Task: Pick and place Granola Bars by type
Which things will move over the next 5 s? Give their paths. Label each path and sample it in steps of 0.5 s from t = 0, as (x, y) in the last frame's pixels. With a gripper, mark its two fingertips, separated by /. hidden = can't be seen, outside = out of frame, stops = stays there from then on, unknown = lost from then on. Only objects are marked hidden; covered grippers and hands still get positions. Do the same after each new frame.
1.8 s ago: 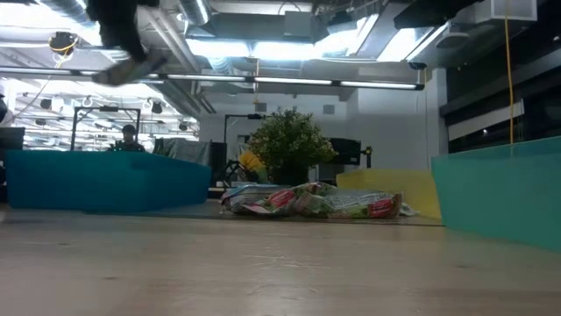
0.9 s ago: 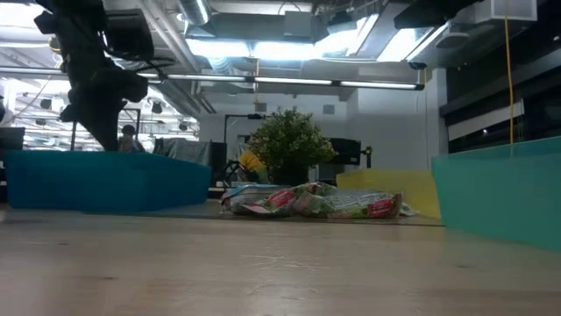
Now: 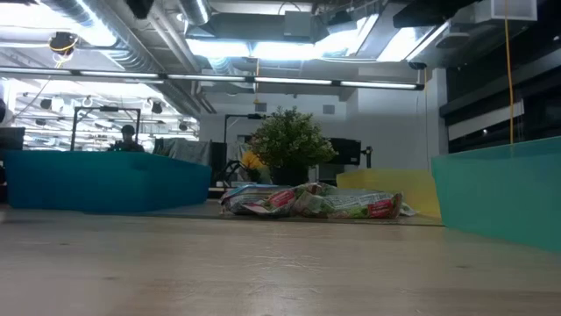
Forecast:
robot's left gripper: outside outside (144, 19)/(144, 19) (149, 77)/(149, 77) stops
robot's right gripper: (393, 20)/(394, 25) (385, 26)/(386, 30) (382, 26)/(384, 31) (382, 25)/(384, 30) (382, 25)/(384, 30) (367, 43)/(368, 52) (345, 48)/(339, 61) (318, 52)/(309, 71) (341, 119)/(344, 140) (363, 197)/(375, 199) (364, 207)/(372, 206)

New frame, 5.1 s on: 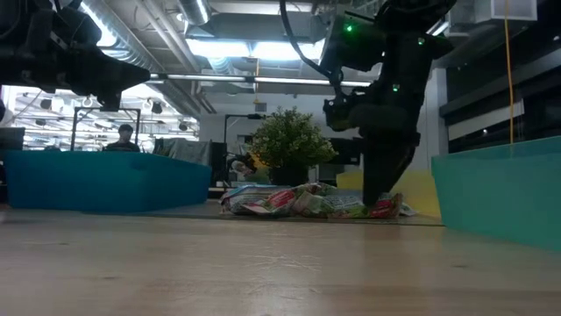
red and green granola bar: (347, 206) (343, 199) (300, 118) (289, 66) (323, 55) (369, 55) (378, 82) (384, 137) (386, 149) (388, 154) (395, 168)
robot's right gripper: (366, 207)/(372, 207) (370, 206)/(371, 207) (323, 123)/(324, 124) (291, 58)/(294, 60) (352, 43)/(354, 44) (389, 52)/(390, 52) (390, 83)/(391, 84) (400, 142)/(401, 143) (399, 150)/(400, 150) (398, 149)/(399, 150) (407, 173)/(409, 173)

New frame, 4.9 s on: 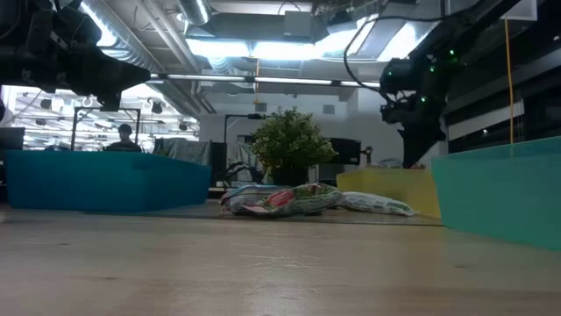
robot's right gripper: (405, 168)/(406, 168) (410, 178)/(412, 179) (409, 178)/(412, 179) (408, 178)/(412, 179) (405, 168)/(408, 169) (379, 92)/(381, 95) (384, 57)/(384, 63) (371, 65)/(371, 72) (366, 97)/(369, 107) (363, 159)/(376, 165) (370, 196)/(386, 192)

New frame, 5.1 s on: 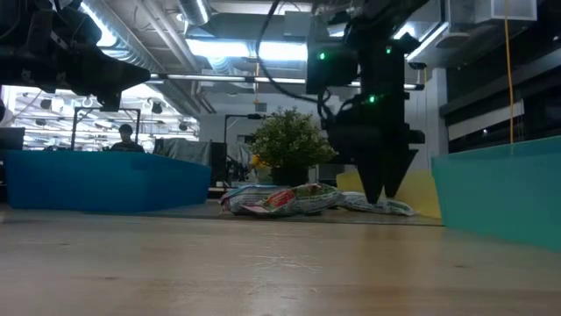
white and green granola bar: (373, 204) (373, 204) (373, 204) (373, 204) (373, 203) (360, 156) (338, 73) hidden hidden hidden (536, 64)
robot's right gripper: (371, 204)/(388, 199) (373, 209)/(389, 203) (373, 203)/(389, 196) (365, 213)/(381, 207) (368, 213)/(375, 210) (365, 170)/(367, 170) (341, 49)/(342, 50) outside outside outside outside

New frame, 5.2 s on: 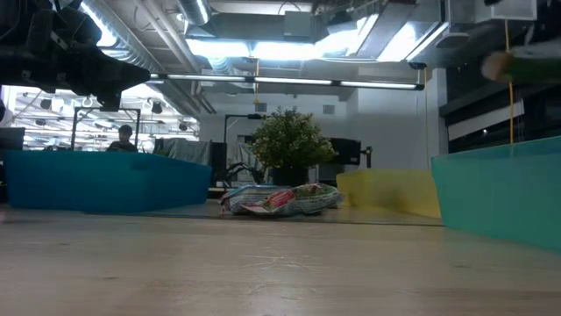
white and green granola bar: (536, 64) (542, 101) hidden hidden hidden hidden hidden hidden hidden hidden hidden
robot's right gripper: outside outside outside outside outside (470, 48)/(468, 64) (385, 52)/(388, 66) (347, 50)/(350, 64) (318, 80)/(324, 90) (304, 134)/(311, 139) (292, 161)/(307, 165)

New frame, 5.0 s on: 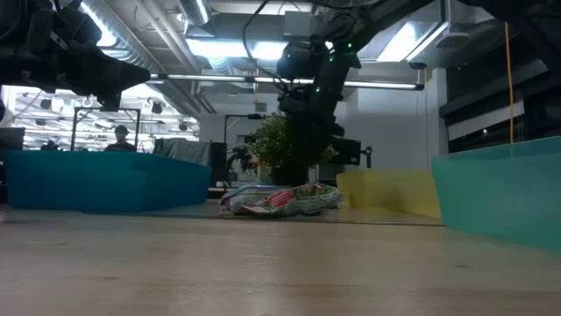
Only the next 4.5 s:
orange and white granola bar: (323, 199) (323, 199) (323, 199) (323, 199) (327, 171) (334, 118) (367, 86) hidden hidden (528, 3)
robot's right gripper: (293, 160)/(307, 163) (300, 195)/(316, 193) (301, 199)/(314, 198) (304, 199)/(310, 199) (305, 167)/(307, 168) (327, 116)/(329, 116) (356, 105)/(357, 106) (403, 15)/(403, 18) outside outside

